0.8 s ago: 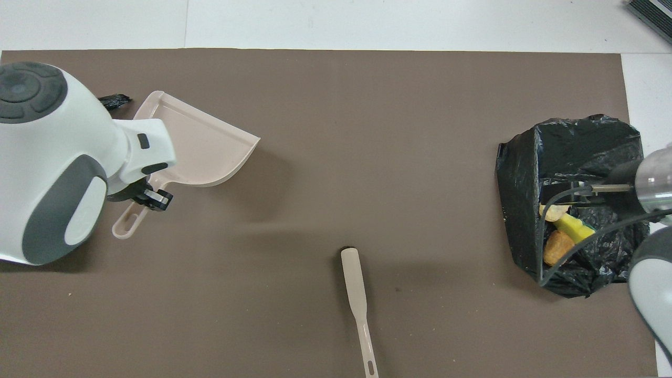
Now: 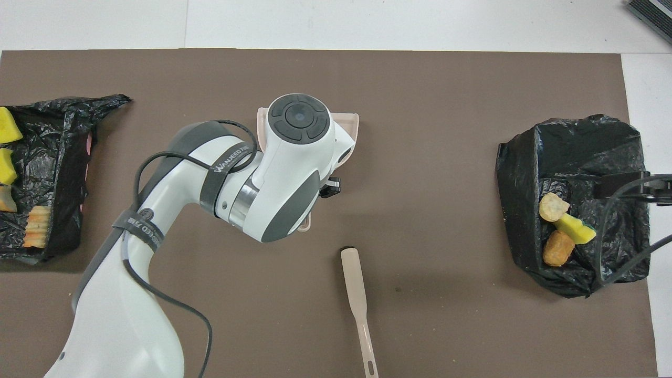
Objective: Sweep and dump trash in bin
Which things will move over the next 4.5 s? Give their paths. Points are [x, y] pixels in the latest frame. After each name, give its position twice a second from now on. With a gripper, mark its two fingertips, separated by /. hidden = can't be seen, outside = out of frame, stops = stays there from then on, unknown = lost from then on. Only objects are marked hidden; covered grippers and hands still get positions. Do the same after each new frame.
beige dustpan: [308, 149] [337, 145] [342, 142] stops
robot's left gripper: [310, 195]/[296, 195] [347, 186]/[334, 187] [357, 180]/[327, 182] [291, 143]/[248, 147] [199, 125]/[153, 123] [111, 136]/[60, 130] [77, 161]/[20, 153] [68, 179]/[10, 169] stops
robot's right gripper: [658, 197]/[598, 191] [665, 190]/[605, 183] outside/[617, 184] [664, 194]/[604, 190] stops

